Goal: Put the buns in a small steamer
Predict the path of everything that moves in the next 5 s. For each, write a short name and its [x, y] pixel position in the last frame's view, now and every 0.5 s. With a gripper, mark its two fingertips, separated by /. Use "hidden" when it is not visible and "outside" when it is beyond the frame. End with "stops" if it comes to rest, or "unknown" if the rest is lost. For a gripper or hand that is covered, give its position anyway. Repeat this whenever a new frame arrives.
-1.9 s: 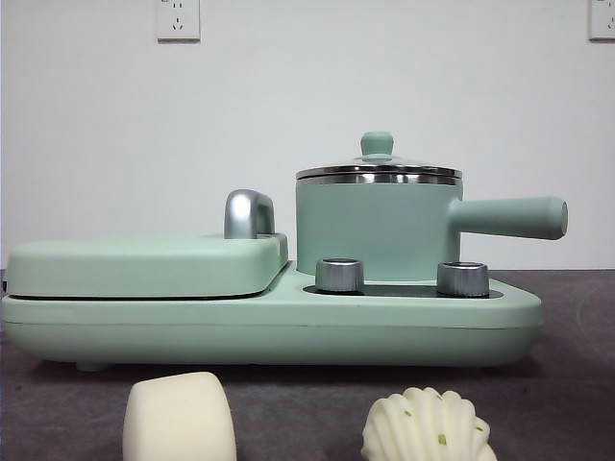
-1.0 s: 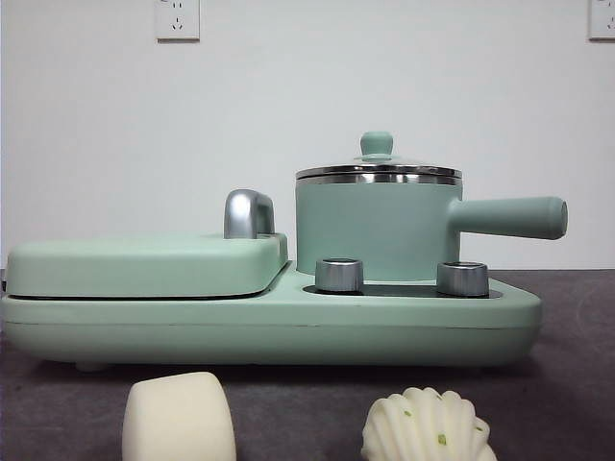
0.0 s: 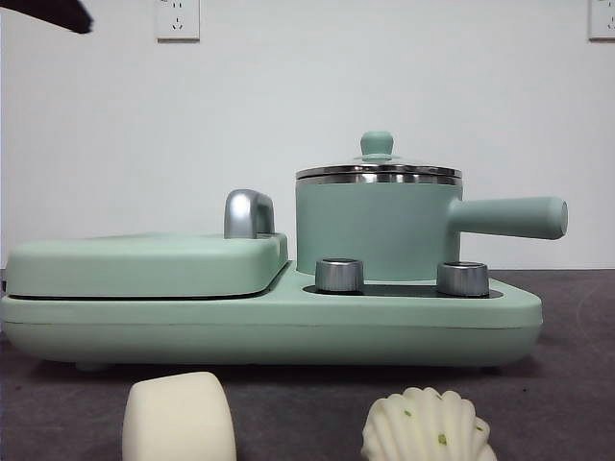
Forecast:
glass lid with green knob: [379, 159] [379, 159] [379, 159] [379, 159] [379, 159] [379, 159] [379, 159] [377, 159] [314, 102] [199, 60] [165, 65]
left gripper: [89, 31]/[93, 21] [90, 86]/[125, 46] [98, 106]/[152, 44] [163, 97]/[219, 40] [240, 101]/[295, 59] [320, 125]/[377, 92] [355, 156]/[409, 141] [363, 154]/[391, 149] [301, 88]/[327, 83] [187, 45]/[213, 42] [156, 50]/[182, 48]
right gripper: outside outside outside outside outside outside outside outside outside [233, 76]/[349, 171] [111, 391]/[274, 395]

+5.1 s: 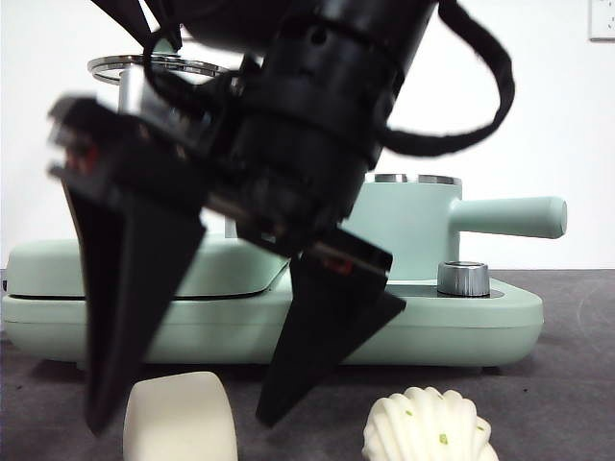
smooth white bun: [180, 423] [210, 350] [329, 134] hidden hidden hidden hidden hidden hidden hidden hidden
ridged bun with green flecks: [428, 431] [428, 431] [428, 431] [428, 431] [428, 431] [428, 431] [428, 431] [428, 431] [424, 432] [399, 123] [404, 147]
right gripper: [96, 430]/[265, 423] [178, 352]/[250, 334] [311, 130]/[353, 129] [341, 200]/[376, 205] [325, 147]/[382, 165] [341, 40]/[411, 78] [371, 75]/[464, 120] [375, 335]/[483, 333] [394, 452]/[468, 426] [374, 118]/[433, 118] [388, 148]/[423, 142]

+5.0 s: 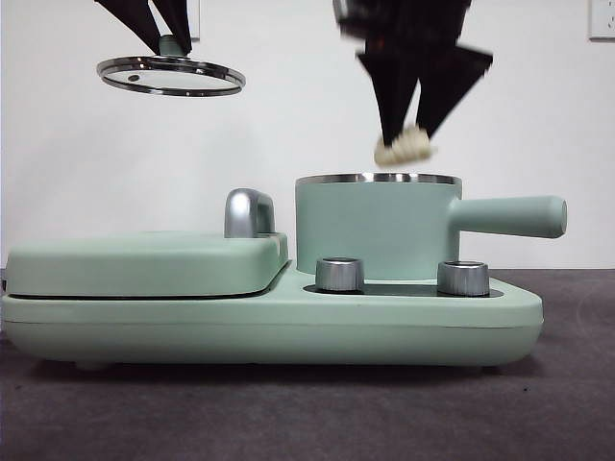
glass lid with green knob: [171, 70] [172, 73] [172, 73] [203, 67] [273, 78] [343, 120] [378, 146] [376, 153] [382, 154] [380, 158] [378, 158]
left gripper: [160, 55]/[187, 53] [160, 58]/[188, 56] [161, 58]/[189, 56] [191, 51]/[220, 49] [258, 60]/[288, 57] [328, 106]/[358, 101] [362, 135]/[392, 129] [360, 147]/[391, 142] [366, 149]/[395, 144] [364, 153]/[392, 149] [361, 154]/[402, 142]
right gripper: [387, 146]/[423, 139] [402, 199]/[431, 197] [387, 180]/[434, 184] [405, 85]/[456, 92] outside outside outside outside outside outside outside

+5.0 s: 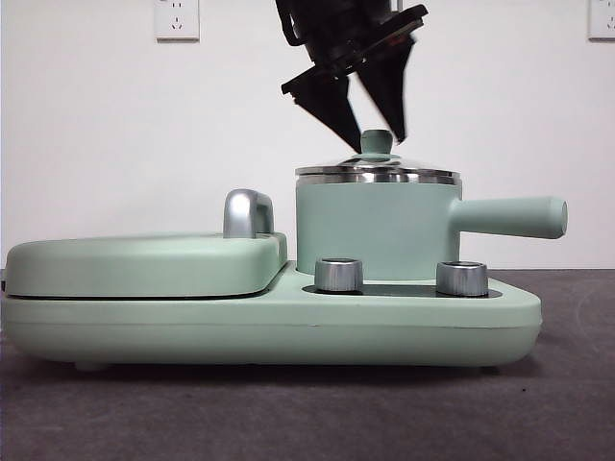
left gripper: [361, 154]/[402, 142] outside outside [38, 11]/[72, 0] outside outside outside outside outside outside outside

